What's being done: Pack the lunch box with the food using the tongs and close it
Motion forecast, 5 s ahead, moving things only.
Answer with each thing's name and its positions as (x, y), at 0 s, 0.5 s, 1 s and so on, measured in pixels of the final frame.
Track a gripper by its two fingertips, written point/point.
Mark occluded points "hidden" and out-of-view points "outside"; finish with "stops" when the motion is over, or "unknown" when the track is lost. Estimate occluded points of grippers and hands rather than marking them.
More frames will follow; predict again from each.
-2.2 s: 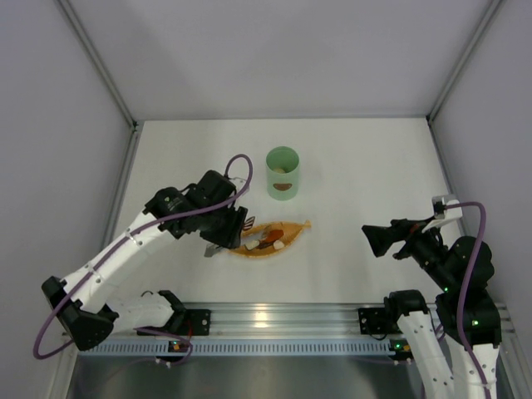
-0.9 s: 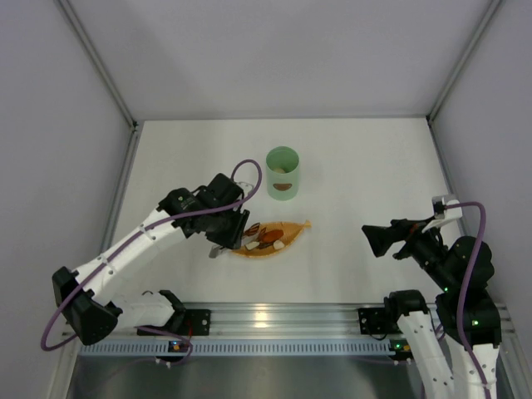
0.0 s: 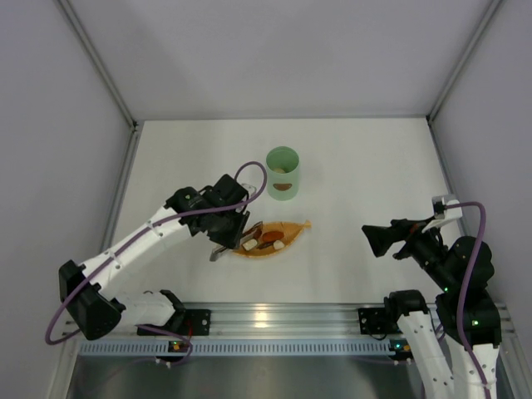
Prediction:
metal tongs: (238, 240) (241, 226) (253, 190) (265, 178) (270, 174) (258, 194) (243, 237) (245, 242) (251, 240) stops
small brown meat piece: (257, 232) (261, 216) (276, 173) hidden hidden hidden hidden hidden hidden hidden hidden
robot's left gripper: (231, 244)/(237, 247) (235, 230)/(240, 232) (246, 194)/(252, 196) (265, 176)/(271, 178) (260, 173)/(276, 176) (240, 190)/(255, 194) (228, 242)/(243, 248) (231, 246)/(247, 252) (238, 244)/(253, 249) (243, 246)/(257, 251) (243, 242)/(255, 246)

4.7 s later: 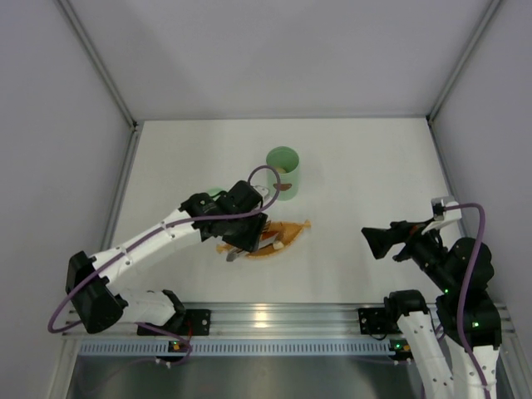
metal tongs: (253, 241) (250, 239) (249, 242) (250, 240) (254, 227) (264, 195) (272, 176) (264, 180) (257, 183) (247, 236) (249, 246)
red food slice: (269, 236) (266, 234) (266, 234) (267, 231) (270, 217) (281, 180) (290, 160) hidden hidden hidden hidden
robot's left gripper: (244, 244)/(256, 249) (240, 242)/(253, 247) (237, 244)/(251, 250) (240, 245)/(250, 250) (244, 234)/(252, 238) (255, 198)/(264, 202) (265, 173)/(275, 176) (259, 167)/(276, 171) (241, 185)/(258, 190) (234, 246)/(248, 252) (239, 248)/(252, 254)

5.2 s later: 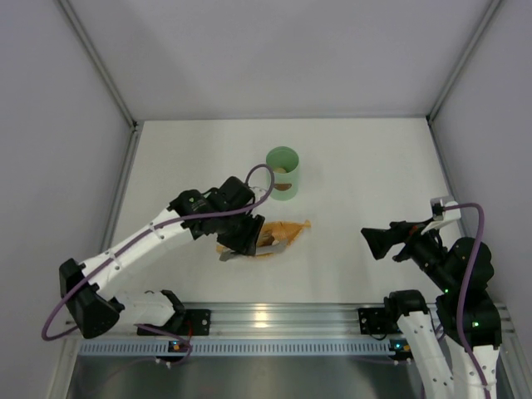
metal tongs: (252, 245) (253, 246) (254, 245) (255, 242) (256, 239) (255, 237) (256, 201) (272, 177) (271, 174) (267, 175) (254, 193)
small white food piece: (276, 244) (277, 242) (279, 240) (282, 236) (282, 231) (280, 226) (282, 175) (291, 152) (289, 149) hidden hidden
robot's left gripper: (241, 248)/(254, 254) (242, 250)/(254, 255) (244, 250)/(255, 255) (248, 247)/(257, 251) (248, 245)/(256, 249) (247, 241)/(254, 244) (248, 210)/(256, 213) (265, 179)/(273, 180) (265, 179)/(273, 180) (261, 177)/(273, 179) (255, 185)/(267, 187)

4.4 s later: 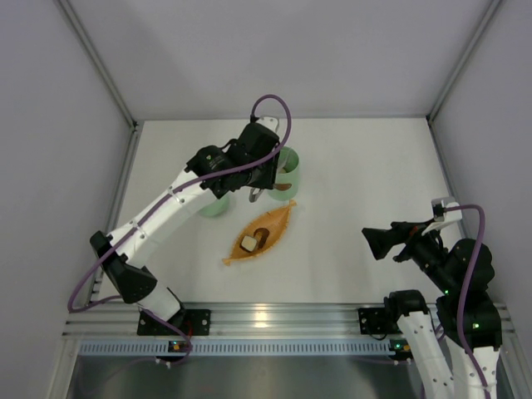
metal tongs: (269, 173) (256, 191) (239, 216) (227, 239) (228, 246) (229, 248) (231, 247) (237, 231) (254, 199) (271, 175) (274, 172)
cream food cube: (249, 244) (249, 244) (249, 244) (249, 244) (249, 244) (249, 243) (249, 241) (258, 217) (274, 180) (288, 153) hidden
robot's left gripper: (261, 177)/(273, 179) (256, 183)/(268, 185) (231, 224)/(243, 227) (218, 241)/(232, 246) (219, 249)/(232, 255) (218, 253)/(232, 258) (222, 253)/(232, 258) (226, 235)/(237, 239) (240, 205)/(251, 208) (264, 178)/(275, 180) (262, 176)/(277, 179)

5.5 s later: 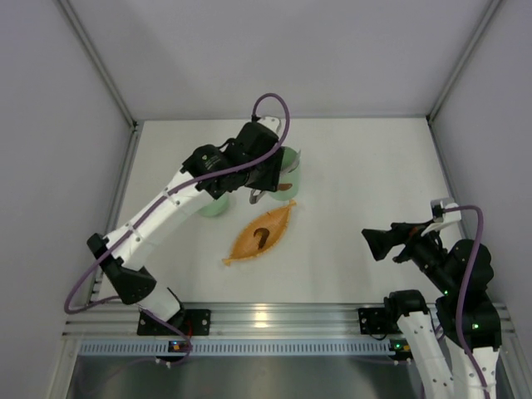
metal tongs: (273, 175) (245, 223) (242, 239) (243, 245) (244, 246) (244, 247) (246, 237) (248, 227) (266, 181) (273, 173) (274, 171)
dark brown curved shrimp: (262, 237) (262, 237) (262, 237) (262, 237) (262, 237) (263, 237) (265, 224) (268, 210) (284, 156) hidden hidden
robot's left gripper: (261, 178)/(277, 182) (234, 228)/(248, 232) (232, 248)/(245, 253) (235, 249)/(247, 253) (235, 249)/(246, 253) (236, 250)/(246, 254) (238, 251)/(246, 253) (241, 232)/(249, 235) (258, 184)/(267, 186) (267, 178)/(275, 179) (266, 175)/(277, 177)

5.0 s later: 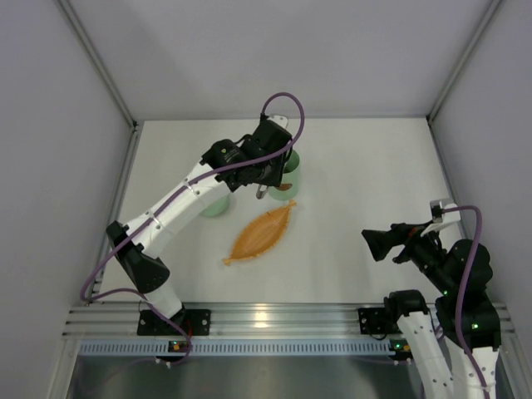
metal tongs: (274, 171) (300, 171) (328, 180) (342, 195) (343, 199) stops
robot's left gripper: (266, 175)/(277, 177) (284, 173)/(296, 176) (332, 185)/(345, 189) (332, 195)/(351, 202) (330, 199)/(351, 207) (307, 169)/(335, 177) (218, 210)/(246, 207) (209, 212)/(233, 211) (210, 219)/(232, 218) (216, 209)/(237, 209) (212, 206)/(232, 207)
robot's right gripper: (364, 230)/(392, 224) (367, 228)/(395, 225) (398, 222)/(430, 222) (395, 227)/(426, 229) (394, 227)/(425, 229) (394, 227)/(425, 229) (389, 229)/(420, 230) (386, 230)/(417, 231) stops

